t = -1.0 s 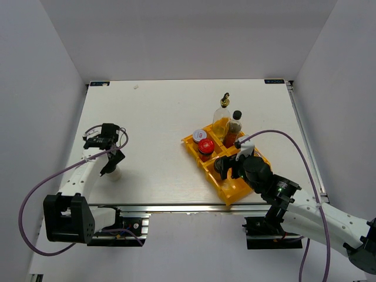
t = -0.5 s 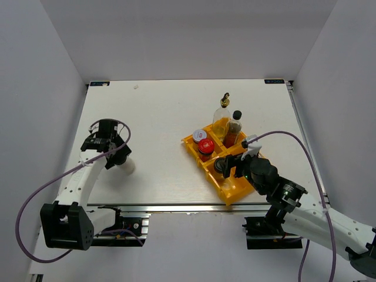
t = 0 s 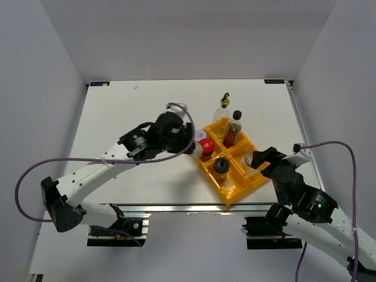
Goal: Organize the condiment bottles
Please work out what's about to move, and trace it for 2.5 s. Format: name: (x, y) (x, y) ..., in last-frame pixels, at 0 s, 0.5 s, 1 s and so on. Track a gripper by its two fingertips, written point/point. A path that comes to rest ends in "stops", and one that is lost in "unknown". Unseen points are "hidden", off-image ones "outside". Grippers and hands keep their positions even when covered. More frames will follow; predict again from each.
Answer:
white shaker bottle: (193, 149) hidden hidden hidden hidden (230, 186)
robot's left gripper: (179, 144)/(194, 146) (227, 166)/(241, 178) (227, 171)/(240, 182) (225, 170)/(238, 179) (224, 174)/(239, 185) (223, 170)/(240, 183)
robot's right gripper: (255, 151)/(272, 159) (264, 157)/(281, 167) stops

